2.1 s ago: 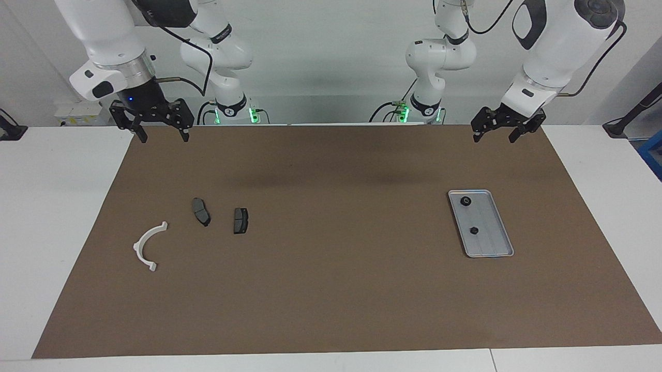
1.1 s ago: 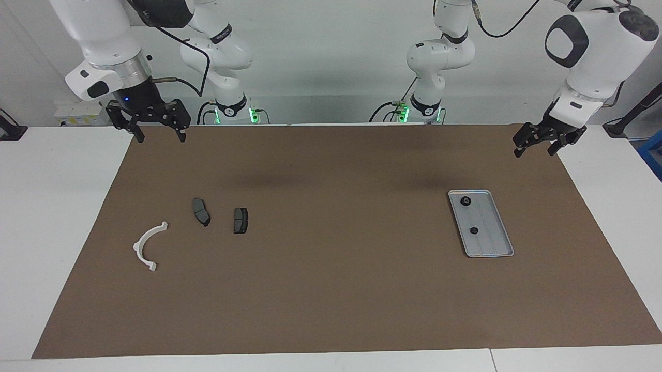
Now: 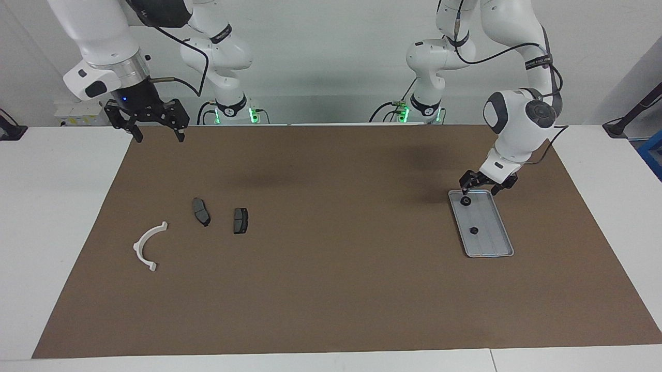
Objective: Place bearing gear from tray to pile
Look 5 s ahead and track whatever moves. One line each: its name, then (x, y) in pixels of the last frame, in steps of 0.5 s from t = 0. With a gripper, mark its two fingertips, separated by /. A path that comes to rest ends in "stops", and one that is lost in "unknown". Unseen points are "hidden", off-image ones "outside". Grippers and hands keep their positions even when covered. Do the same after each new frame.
larger black bearing gear: (465, 200) (465, 200) (465, 200) (465, 200) (465, 200) (465, 200) (458, 202) (433, 208) (398, 216) (372, 225) (367, 227)
robot's left gripper: (466, 194)/(492, 194) (461, 194)/(487, 193) (454, 199)/(479, 199) (455, 200)/(480, 200) (454, 201)/(477, 200) (456, 201)/(472, 201) (460, 202)/(470, 202) (464, 206)/(475, 205) (383, 216)/(394, 215) (364, 226)/(374, 224) (363, 230)/(373, 228)
robot's right gripper: (142, 140)/(180, 139) (143, 139)/(181, 138) (143, 139)/(182, 138) (146, 140)/(184, 139) (157, 164)/(193, 164) (181, 185)/(214, 187) (189, 191)/(222, 192) stops

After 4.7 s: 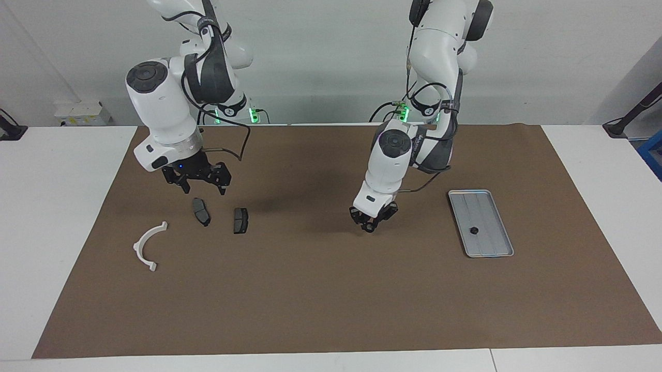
robot's left gripper: (363, 228)/(373, 227) (362, 230)/(371, 228) (356, 228)/(366, 227) (358, 231)/(384, 226) (455, 217)/(484, 212) (494, 215)/(523, 210) (483, 230)/(510, 226) (469, 232)/(492, 228) (464, 232)/(487, 229) (469, 233)/(475, 232) (486, 228)/(492, 227)
robot's right gripper: (189, 191)/(222, 193) (189, 191)/(222, 193) (189, 191)/(222, 193) (190, 191)/(223, 192) (246, 185)/(277, 189) (316, 190)/(343, 197) (339, 206)/(364, 217) (348, 218)/(374, 229) (350, 225)/(375, 236) (350, 227)/(375, 239) (344, 221)/(369, 233)

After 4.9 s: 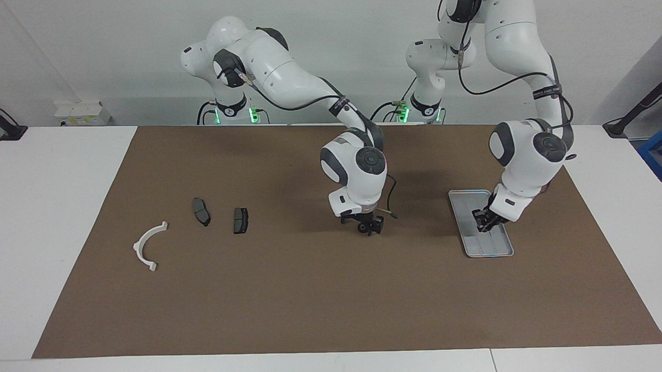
larger black bearing gear: (363, 227) (363, 227) (361, 227) (358, 226) (304, 212) (203, 233) (202, 253) (202, 268) stops
smaller black bearing gear: (482, 228) (493, 220) (492, 219) (481, 220) (453, 220) (374, 212) (361, 220) (350, 227) stops
robot's left gripper: (481, 230)/(487, 229) (494, 220)/(501, 219) (492, 221)/(500, 220) (481, 221)/(488, 220) (452, 221)/(459, 220) (371, 214)/(378, 213) (350, 226)/(357, 225) (344, 229)/(351, 228) (343, 229)/(349, 228) (339, 233)/(361, 229) (397, 244)/(425, 236)
robot's right gripper: (344, 222)/(369, 234) (348, 219)/(371, 229) (355, 223)/(367, 228) (356, 224)/(365, 228) (300, 208)/(311, 211) (196, 232)/(209, 231) (194, 258)/(206, 257) (197, 268)/(208, 266) (190, 266)/(215, 264) (204, 236)/(237, 234) (272, 208)/(302, 215)

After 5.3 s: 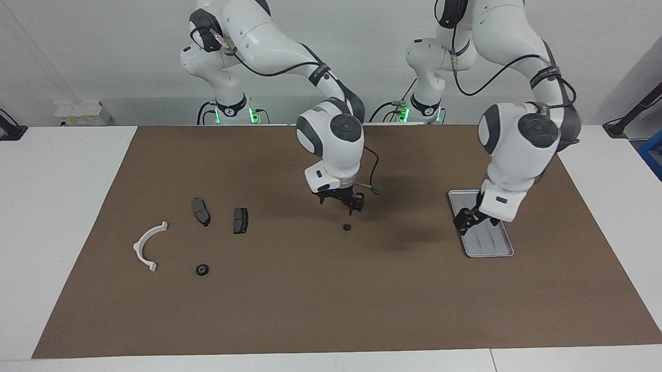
smaller black bearing gear: (346, 227) (346, 227) (346, 227) (346, 228) (345, 229) (341, 230) (301, 237) (239, 256) (222, 268) stops
robot's left gripper: (464, 233)/(493, 223) (530, 214)/(558, 204) (523, 185)/(553, 178) (532, 158)/(563, 151) (568, 152)/(592, 143) (516, 158)/(547, 154) (506, 154)/(539, 151) (495, 151)/(528, 149) (491, 149)/(524, 147) stops
robot's right gripper: (323, 203)/(349, 214) (337, 221)/(362, 232) (335, 226)/(358, 237) (341, 230)/(353, 236) (345, 233)/(349, 235) (335, 232)/(339, 234) (301, 235)/(306, 237) (230, 259)/(236, 259) (219, 275)/(225, 274) (221, 278)/(229, 277) (210, 275)/(241, 272)

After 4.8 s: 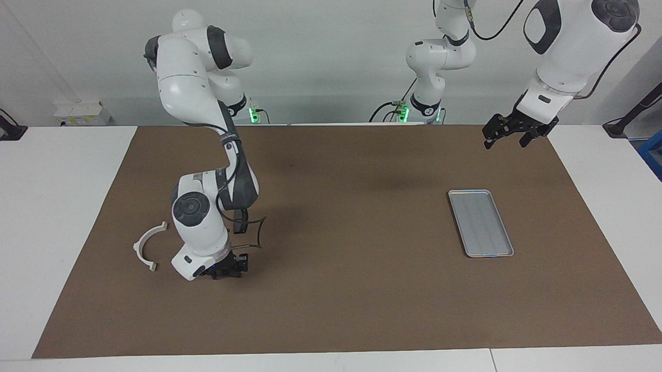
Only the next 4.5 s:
robot's right gripper: (216, 277)/(238, 275) (205, 270)/(237, 268) (193, 262)/(226, 261) (182, 226)/(218, 225) (177, 157)/(214, 157) (167, 115)/(204, 115) stops

